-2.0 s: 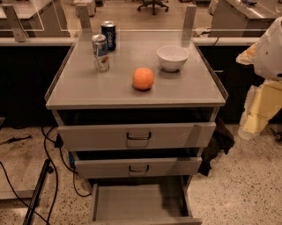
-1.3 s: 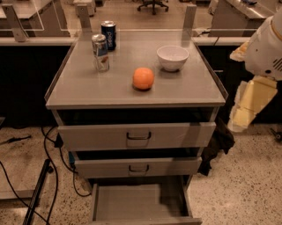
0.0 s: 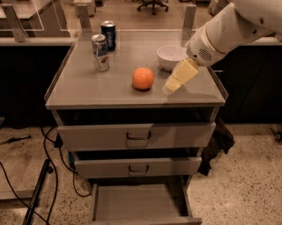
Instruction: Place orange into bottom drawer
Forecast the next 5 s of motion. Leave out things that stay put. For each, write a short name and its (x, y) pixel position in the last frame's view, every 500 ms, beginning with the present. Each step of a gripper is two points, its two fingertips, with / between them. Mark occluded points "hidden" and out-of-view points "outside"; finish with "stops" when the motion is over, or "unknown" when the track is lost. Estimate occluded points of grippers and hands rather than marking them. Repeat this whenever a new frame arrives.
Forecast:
robot gripper: (167, 91)/(185, 46) (166, 96)/(185, 54) (165, 100)/(184, 62) (155, 100)/(176, 64) (147, 101)/(168, 65) (140, 103)/(163, 66) (136, 104)/(159, 67) (135, 102)/(158, 66) (137, 99)/(160, 65) (138, 95)/(160, 64) (135, 92)/(158, 63)

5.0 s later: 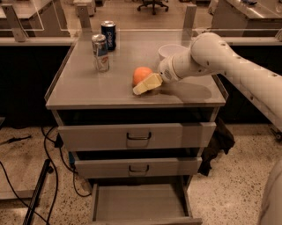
orange: (143, 78) (143, 78) (143, 78) (143, 78) (143, 78) (152, 77) (161, 79) (162, 83) (164, 95) (164, 119) (163, 120)
robot gripper: (135, 92)/(158, 63) (131, 91)/(155, 63) (130, 89)/(149, 65) (131, 84)/(144, 68) (132, 83)/(142, 69) (140, 83)/(150, 68) (150, 85)/(159, 68) (151, 90)/(160, 72) (152, 103)/(161, 83) (153, 128)/(161, 107) (152, 129)/(161, 108)

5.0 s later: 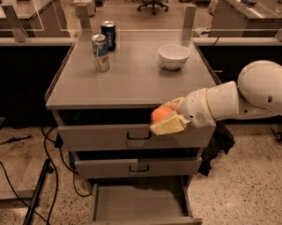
orange: (163, 120) (170, 143) (174, 164) (173, 170) (170, 187) (167, 193) (166, 194) (163, 195) (160, 196) (155, 198) (150, 203)
robot gripper: (152, 129)/(161, 108) (159, 154)/(166, 129) (163, 176)/(170, 151) (163, 181)/(169, 157) (161, 198)/(166, 174) (159, 203)/(163, 181) (157, 206)/(162, 183) (155, 206)/(159, 184) (152, 206)/(156, 185) (149, 207)/(152, 188) (145, 213)/(147, 193)

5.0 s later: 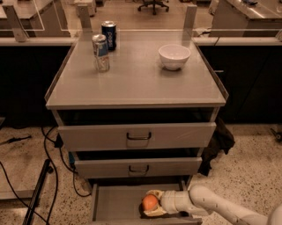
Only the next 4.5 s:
orange: (150, 203) (145, 204) (140, 203) (138, 201) stops
robot gripper: (145, 213)/(147, 193) (139, 213)/(142, 194) (135, 213)/(137, 194) (133, 210)/(135, 191) stops

